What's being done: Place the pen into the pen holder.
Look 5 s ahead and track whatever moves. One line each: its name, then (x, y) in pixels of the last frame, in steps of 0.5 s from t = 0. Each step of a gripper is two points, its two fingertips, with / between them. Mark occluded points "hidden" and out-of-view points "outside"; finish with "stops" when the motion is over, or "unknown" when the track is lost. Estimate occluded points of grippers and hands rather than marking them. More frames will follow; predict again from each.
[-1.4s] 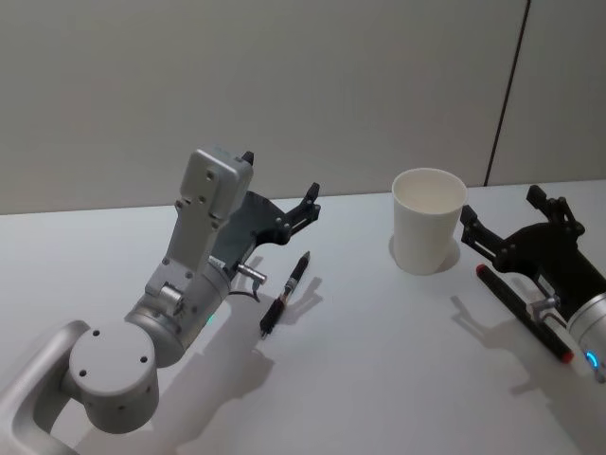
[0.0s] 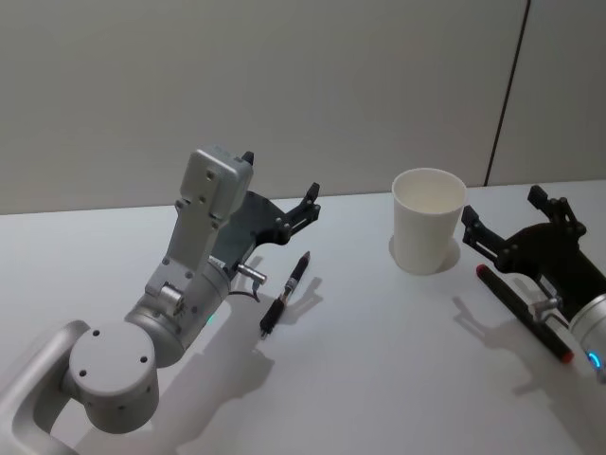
robot's right gripper: (467, 211)/(531, 190) (500, 224)/(564, 203) (535, 253)/(600, 233) (530, 280)/(592, 262) (511, 294)/(570, 276) (490, 302)/(547, 282) (479, 311)/(535, 291) (477, 313)/(523, 297) (479, 313)/(518, 299) (496, 307)/(531, 297) (506, 304)/(536, 297)

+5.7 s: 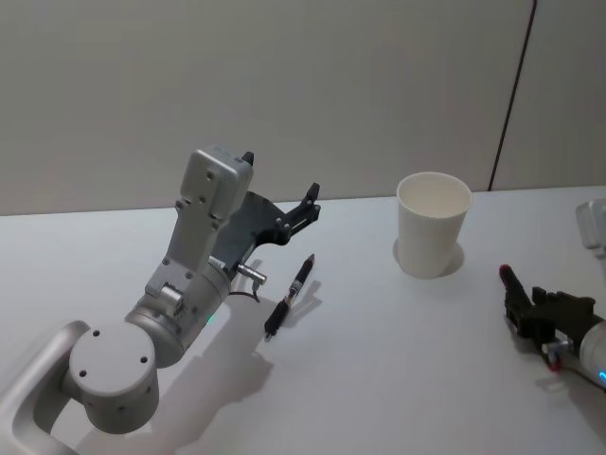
black marker with red ends: (529, 318) (530, 316) (537, 311) (545, 297) (549, 250) (547, 188) (538, 116) (494, 101) (450, 86) (425, 101) (408, 121)
robot's right gripper: (512, 304)/(534, 298) (511, 302)/(527, 298) (519, 297)/(531, 294) (529, 281)/(541, 278) (535, 238)/(548, 234) (537, 174)/(550, 170) (526, 105)/(540, 101) (478, 55)/(492, 49) (433, 71)/(446, 64) (407, 93)/(419, 87) (393, 110)/(404, 103)

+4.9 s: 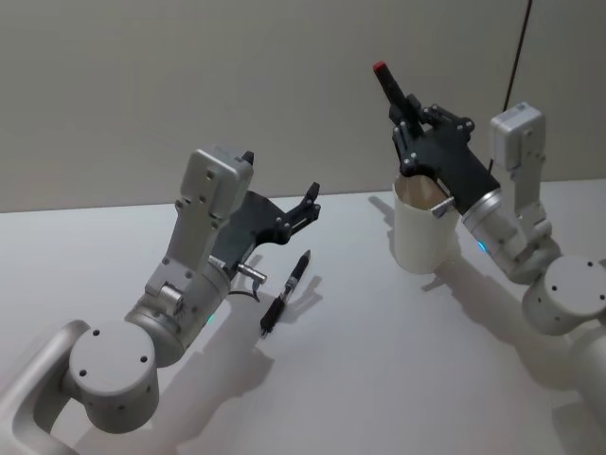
black marker with red ends: (409, 118) (403, 133) (419, 193) (412, 195) stops
robot's left gripper: (251, 160)/(312, 191) (251, 160)/(312, 191) (251, 160)/(312, 191) (251, 160)/(312, 191) (251, 160)/(312, 191) (251, 160)/(312, 191) (251, 160)/(312, 191) (251, 160)/(312, 191) (251, 160)/(312, 191) (254, 164)/(314, 194) (261, 194)/(319, 225)
robot's right gripper: (395, 107)/(406, 101) (390, 122)/(401, 115) (384, 131)/(408, 116) (373, 139)/(421, 109) (391, 120)/(449, 90) (407, 125)/(465, 98) (433, 153)/(493, 130) (455, 185)/(517, 164) (466, 210)/(530, 189) stops

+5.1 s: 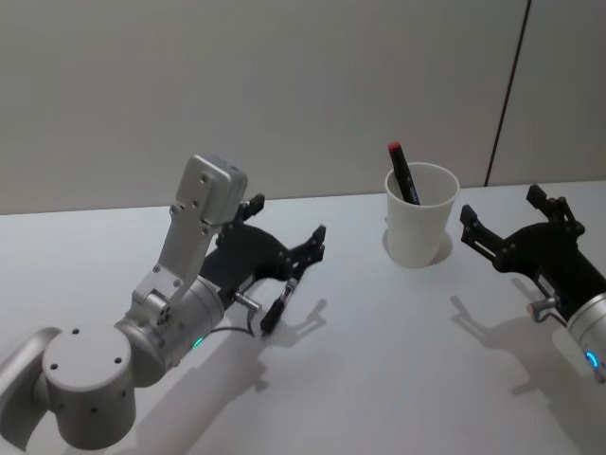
robot's left gripper: (263, 205)/(319, 236) (266, 248)/(322, 275) (257, 275)/(314, 294) (250, 291)/(307, 304) (252, 295)/(308, 308) (258, 293)/(313, 308) (262, 293)/(317, 312) (257, 291)/(312, 309) (255, 288)/(310, 307) (261, 289)/(316, 312) (261, 290)/(315, 314)

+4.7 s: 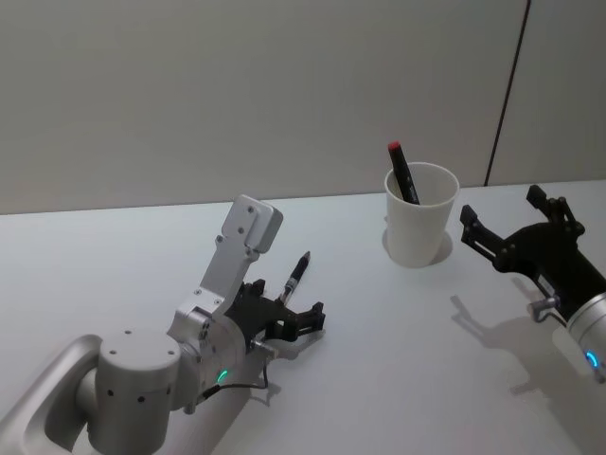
black and silver ballpoint pen: (285, 295) (285, 295) (285, 295) (285, 295) (286, 295) (286, 293) (277, 250) (272, 191) (309, 181) (346, 170) (378, 163)
robot's left gripper: (262, 289)/(316, 313) (260, 289)/(314, 313) (259, 288)/(312, 312) (269, 292)/(301, 307) (278, 299)/(287, 303) (278, 296)/(287, 300) (268, 258)/(277, 261) (261, 206)/(270, 208) (283, 172)/(292, 175) (322, 167)/(331, 170) (366, 183)/(374, 188)

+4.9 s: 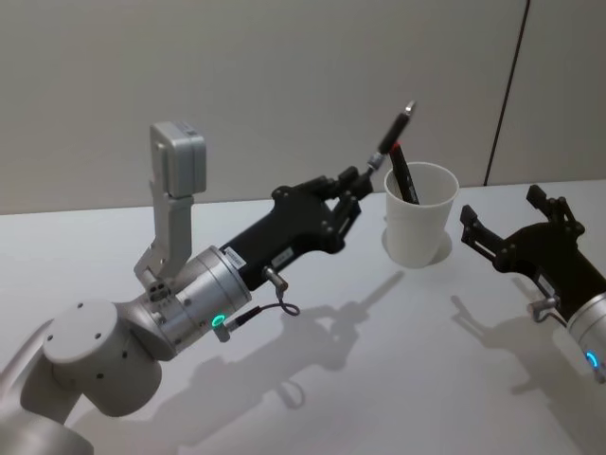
black and silver ballpoint pen: (376, 161) (388, 168) (399, 175) (406, 179) stops
robot's left gripper: (359, 180)/(367, 185) (379, 193)/(387, 198) (385, 197)/(393, 203) stops
robot's right gripper: (466, 210)/(530, 190) (465, 210)/(529, 190) (454, 210)/(515, 188) (461, 209)/(511, 192) (475, 197)/(507, 193) (465, 172)/(486, 185) (431, 166)/(455, 183) (407, 158)/(434, 176) (399, 148)/(427, 166) (402, 148)/(418, 159) (410, 154)/(414, 157)

